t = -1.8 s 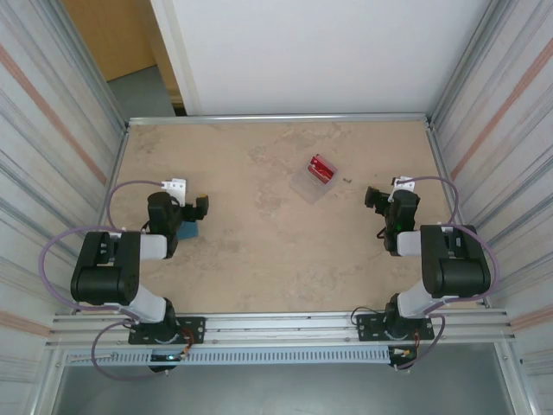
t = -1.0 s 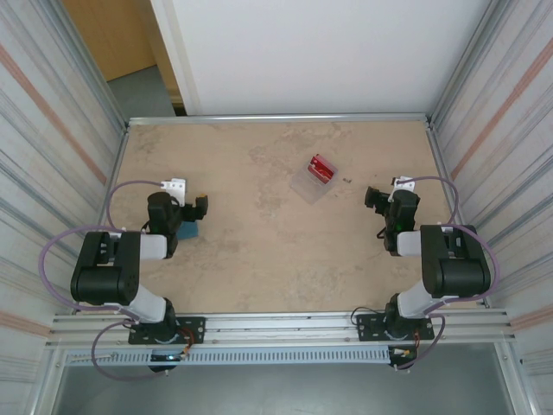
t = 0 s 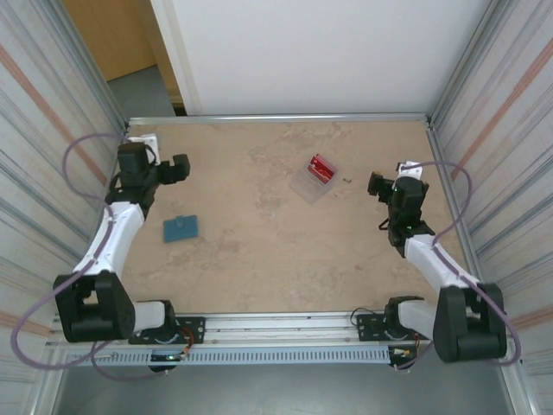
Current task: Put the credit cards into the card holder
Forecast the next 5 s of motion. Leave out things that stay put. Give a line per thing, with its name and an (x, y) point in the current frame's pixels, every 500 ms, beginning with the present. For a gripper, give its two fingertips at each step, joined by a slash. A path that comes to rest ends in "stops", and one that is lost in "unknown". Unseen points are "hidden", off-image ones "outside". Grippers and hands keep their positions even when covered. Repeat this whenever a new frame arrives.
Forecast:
teal card holder: (181, 228) (181, 228) (181, 228) (181, 228) (181, 228) (181, 228) (181, 225) (185, 219) (200, 207) (235, 192) (271, 209)
robot's left gripper: (152, 165)/(183, 160) (145, 220)/(164, 197) (152, 232)/(165, 208) (159, 244)/(168, 223) (165, 246)/(170, 230) (166, 244)/(169, 233) (167, 243)/(169, 236) (169, 234)/(170, 233) (182, 208)/(182, 208) (216, 183)/(216, 183) (258, 199)/(258, 199)
robot's right gripper: (380, 174)/(412, 181) (385, 185)/(419, 190) (377, 208)/(412, 206) (381, 217)/(417, 215) (381, 215)/(417, 213) (381, 215)/(417, 213) (381, 215)/(417, 213) (381, 216)/(417, 213) (379, 217)/(415, 213) (362, 203)/(391, 198) (305, 211)/(327, 206)

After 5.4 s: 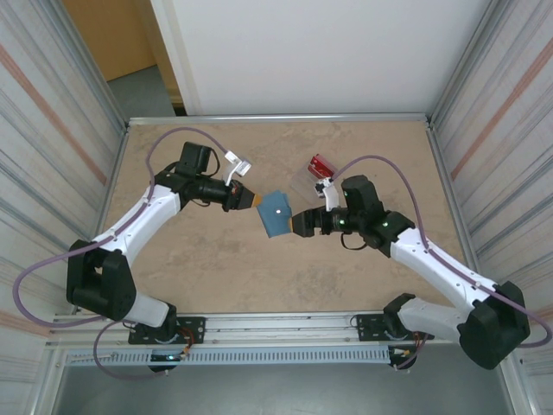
teal card holder: (275, 214) (276, 214) (278, 209) (275, 196) (269, 189) (268, 191) (266, 195) (262, 201) stops
robot's left gripper: (260, 200)/(260, 201) (261, 201)/(261, 201) (257, 195)/(264, 202) (252, 188)/(257, 189) (259, 184)/(259, 184) (260, 185)/(260, 185) (258, 190)/(258, 190) (253, 197)/(253, 197) stops
robot's right gripper: (290, 222)/(307, 216) (285, 226)/(291, 225) (289, 227)/(290, 227) (282, 208)/(282, 208) (277, 202)/(278, 202) (273, 206)/(274, 206) (280, 206)/(291, 206) (278, 205)/(293, 207) (267, 207)/(278, 210) (262, 202)/(272, 205) (261, 201)/(269, 203)

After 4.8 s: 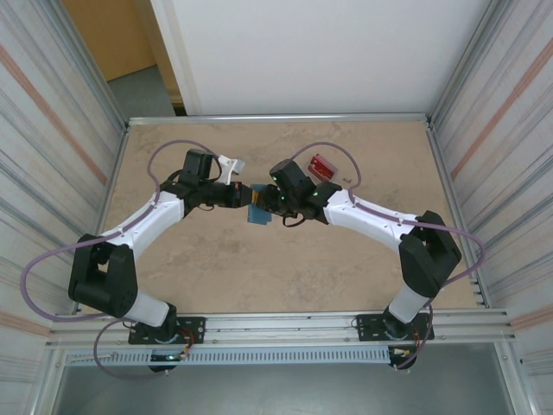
teal card holder: (261, 204) (261, 204) (260, 204) (261, 205) (265, 207) (270, 215) (275, 223) (278, 230) (279, 235) (280, 239) (279, 241)
robot's left gripper: (256, 198)/(257, 198) (256, 198)/(257, 198) (257, 198)/(257, 198) (258, 199)/(259, 199) (260, 199)/(260, 199) (262, 200)/(262, 200) (264, 202)/(265, 202) (274, 224)/(274, 224) (277, 232)/(277, 232) stops
robot's right gripper: (260, 201)/(269, 204) (261, 201)/(267, 203) (264, 202)/(269, 204) (272, 204)/(272, 204) (282, 207)/(286, 208) (284, 207)/(294, 210) (292, 214)/(294, 215) (304, 229)/(308, 231) (303, 238)/(303, 238) (294, 244)/(295, 244) (295, 241)/(295, 241)

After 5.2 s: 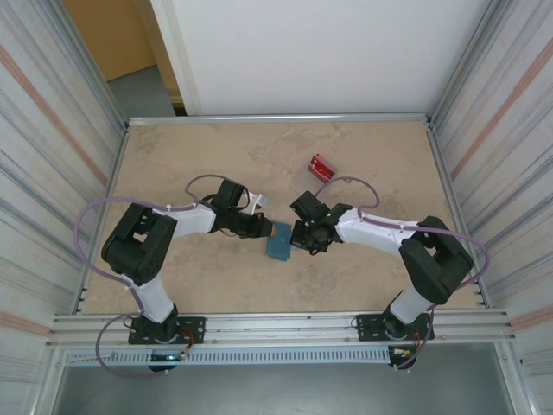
teal card holder: (279, 240) (276, 241) (276, 241) (276, 241) (278, 238) (281, 234) (285, 228) (288, 228) stops
robot's left gripper: (274, 233)/(275, 233) (264, 232)/(277, 231) (260, 216)/(277, 231) (265, 229)/(272, 257) (264, 230)/(271, 259) (266, 231)/(270, 246) (268, 234)/(269, 235) (264, 227)/(270, 240) (275, 227)/(271, 247) (284, 229)/(277, 240) (284, 231)/(280, 238)

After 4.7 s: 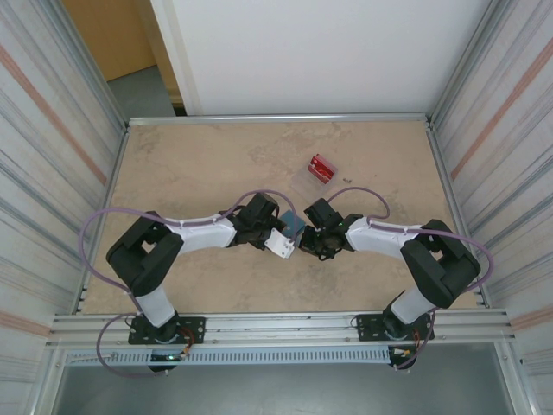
teal card holder: (289, 227) (291, 226) (290, 225) (282, 222) (271, 221) (265, 220) (265, 220) (260, 218) (252, 214) (253, 214) (258, 215)
robot's left gripper: (284, 230)/(278, 240) (283, 233)/(281, 236) (283, 229)/(283, 230) (277, 221)/(277, 221) (265, 227)/(265, 227) (262, 222)/(262, 222) (261, 221)/(261, 221) (253, 216)/(253, 216) (247, 214)/(247, 214) (246, 213)/(246, 213) (242, 211)/(243, 211)
robot's right gripper: (305, 248)/(305, 248) (305, 247)/(306, 247) (309, 249)/(309, 250) (313, 249)/(313, 249) (309, 244)/(309, 245) (292, 228)/(292, 228) (284, 212)/(284, 212) (289, 219)/(289, 219) (271, 203)/(271, 203) (267, 214)/(267, 214) (280, 225)/(280, 225)

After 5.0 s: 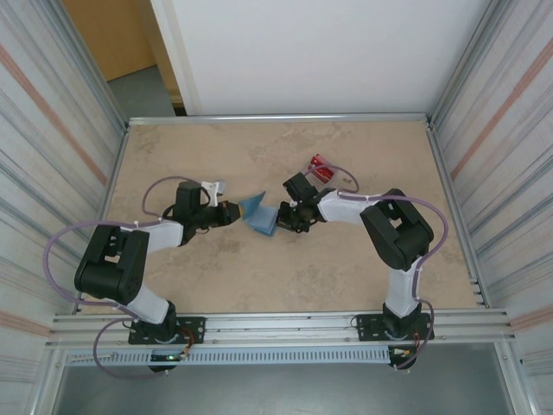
teal card holder: (258, 215) (266, 220) (273, 224) stops
robot's left gripper: (242, 211)/(243, 211) (238, 224)/(247, 222) (241, 217)/(254, 219) (255, 213)/(262, 217) (273, 212)/(276, 214) (266, 219)/(275, 223) (277, 232)/(286, 246) (275, 232)/(281, 242) (276, 232)/(283, 243) (276, 234)/(281, 243) (276, 234)/(278, 237)
robot's right gripper: (280, 225)/(280, 225) (293, 237)/(293, 237) (298, 240)/(298, 240) stops

